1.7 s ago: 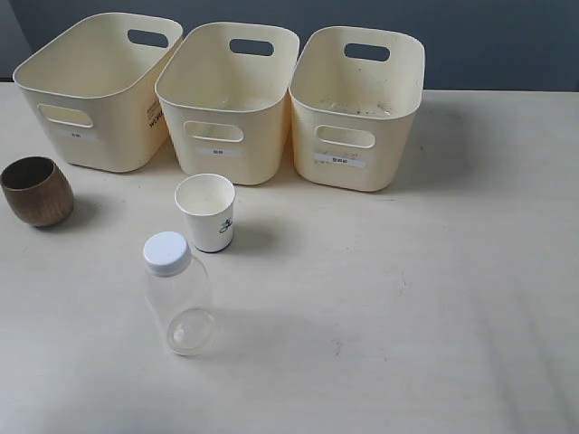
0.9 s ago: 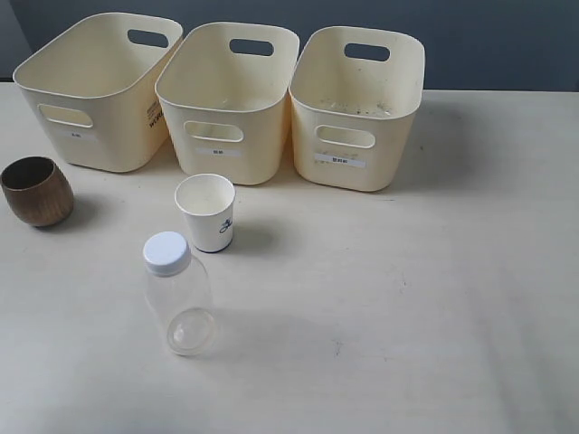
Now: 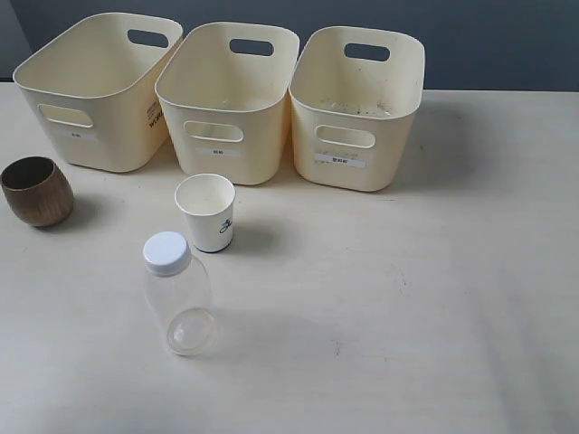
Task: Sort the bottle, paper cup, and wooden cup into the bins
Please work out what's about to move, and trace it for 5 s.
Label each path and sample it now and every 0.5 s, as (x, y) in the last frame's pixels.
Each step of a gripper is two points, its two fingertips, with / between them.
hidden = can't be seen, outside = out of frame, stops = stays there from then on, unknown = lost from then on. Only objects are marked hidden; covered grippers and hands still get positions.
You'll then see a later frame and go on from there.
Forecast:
clear plastic bottle with white cap: (179, 294) (179, 294) (179, 294) (179, 294) (179, 294) (179, 294) (179, 294) (179, 294) (179, 294) (207, 218) (235, 142)
black robot gripper: outside outside outside outside outside (138, 252)/(181, 215) (130, 257)/(177, 219) (131, 264)/(177, 230) (138, 274)/(168, 246) (170, 192)/(201, 165) (202, 109)/(233, 83)

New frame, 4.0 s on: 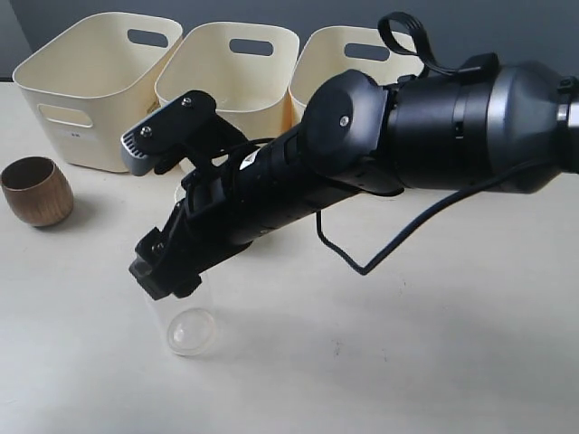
clear plastic bottle with white cap: (179, 294) (207, 218) (235, 142) (292, 66) (367, 16) (364, 48) (360, 86) (357, 92) (354, 98) stops
black robot gripper: (138, 274)/(168, 246) (170, 192)/(201, 165) (202, 109)/(233, 83) (259, 22)/(289, 2) outside (349, 21)/(373, 11) (350, 54)/(374, 45) (348, 47)/(373, 33) (345, 39)/(372, 21) (340, 32)/(367, 9) (231, 125)/(261, 95)

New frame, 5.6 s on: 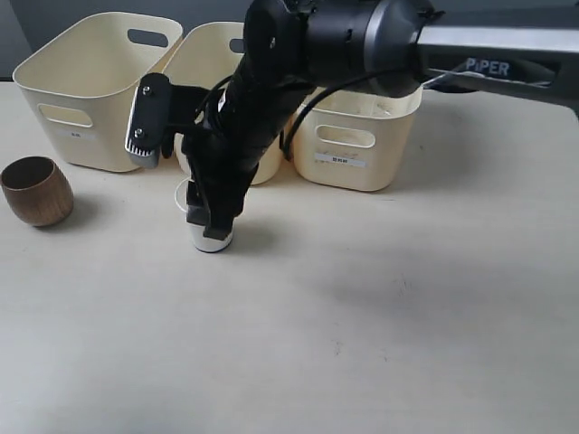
white paper cup: (207, 212) (211, 212) (190, 140) (192, 49) (208, 44) (216, 83) (210, 114) (202, 134) hidden hidden (202, 134)
black robot gripper: (194, 219)/(221, 185) (200, 232)/(224, 195) (179, 160)/(206, 125) (177, 65)/(206, 38) (190, 60)/(219, 33) (199, 92)/(228, 64) (192, 89)/(223, 60) (152, 108)/(175, 69) (83, 212)/(80, 152) (69, 221)/(51, 147) (30, 123)/(33, 63)

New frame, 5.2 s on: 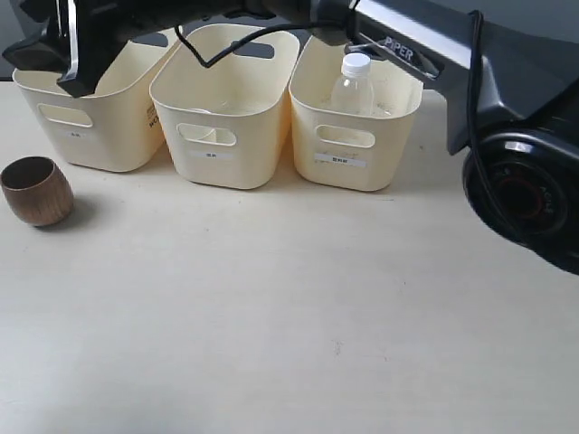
black robot gripper: (7, 56)/(29, 9) (50, 140)/(50, 92) (82, 207)/(60, 144) (76, 216)/(51, 147) (65, 222)/(42, 157) (60, 220)/(44, 159) (54, 217)/(46, 162) (52, 212)/(49, 161) (55, 206)/(55, 156) (66, 171)/(73, 125) (80, 130)/(97, 88)

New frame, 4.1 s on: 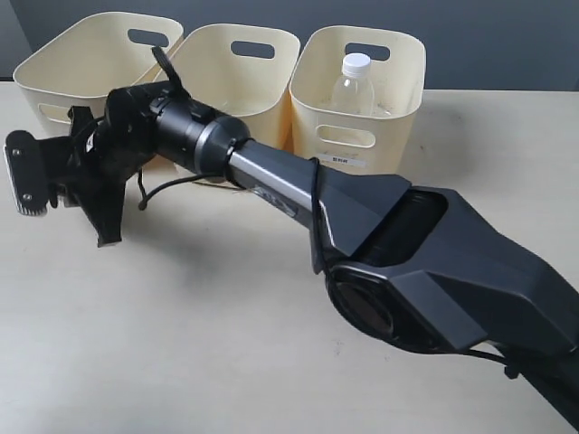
brown wooden cup: hidden hidden hidden (110, 62) (110, 70) hidden hidden hidden (145, 89) stops
black robot gripper: (56, 201)/(56, 152) (70, 160)/(80, 115) (83, 119)/(103, 78) (96, 82)/(125, 44) (99, 87)/(128, 47) (84, 68)/(125, 27) outside outside outside outside outside

